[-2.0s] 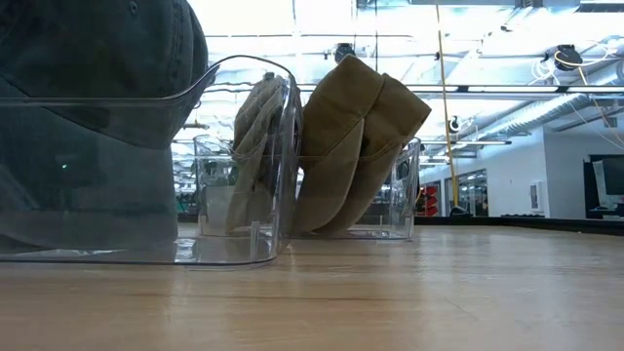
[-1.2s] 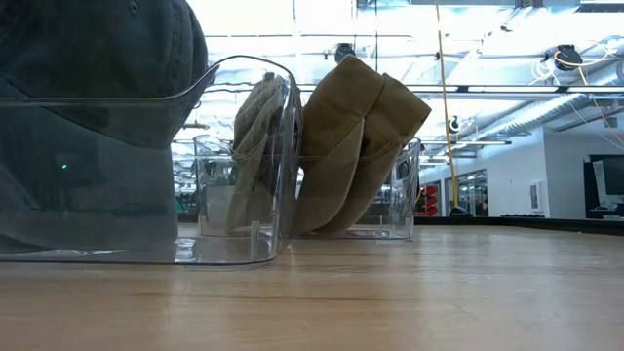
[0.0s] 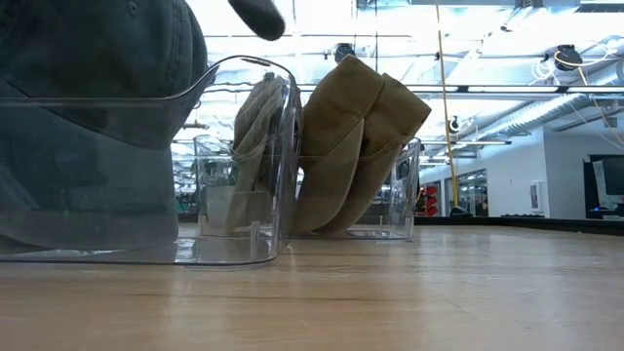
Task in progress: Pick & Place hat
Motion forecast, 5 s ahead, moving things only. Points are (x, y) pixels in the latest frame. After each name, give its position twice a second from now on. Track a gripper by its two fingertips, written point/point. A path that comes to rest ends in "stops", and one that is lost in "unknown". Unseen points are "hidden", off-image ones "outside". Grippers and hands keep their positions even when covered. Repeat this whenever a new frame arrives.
blue-gray denim cap: (249, 5) (270, 4) (230, 12) (187, 29) (167, 63) (160, 100) (153, 112) (151, 112) (151, 112) (143, 114) (124, 120)
left gripper: outside outside outside outside outside (211, 29)/(193, 25) outside outside outside (184, 28)/(172, 24) (138, 36)/(122, 32)

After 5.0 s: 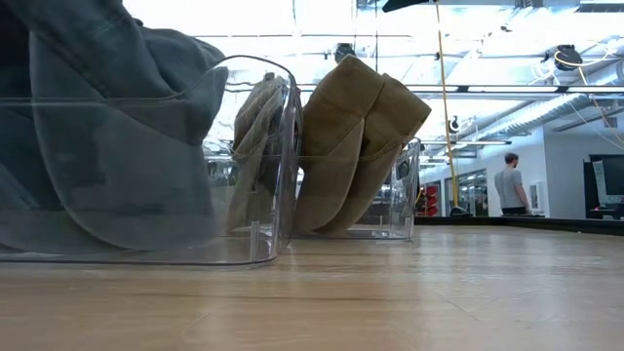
left gripper: (139, 37)/(123, 33) (119, 25)/(103, 21) outside outside outside outside outside outside outside outside outside
right gripper: (382, 11)/(388, 0) (377, 41)/(370, 32) (382, 26)/(390, 12) (386, 11)/(403, 0) (399, 10)/(417, 0) (421, 33)/(440, 11) (439, 70)/(456, 38) (450, 71)/(462, 44) (471, 95)/(483, 70) (485, 123)/(487, 108) (487, 131)/(480, 117)

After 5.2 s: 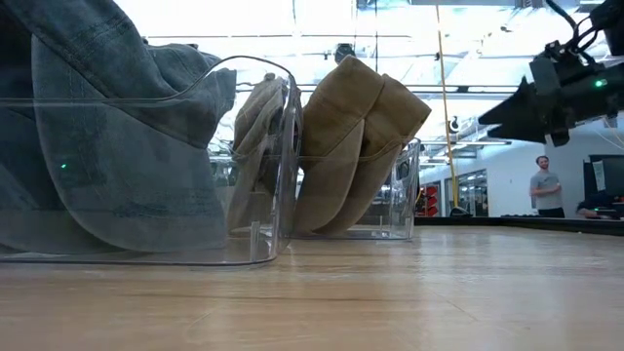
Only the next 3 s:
right gripper: (487, 135)/(478, 121) (481, 120)/(474, 102) stops

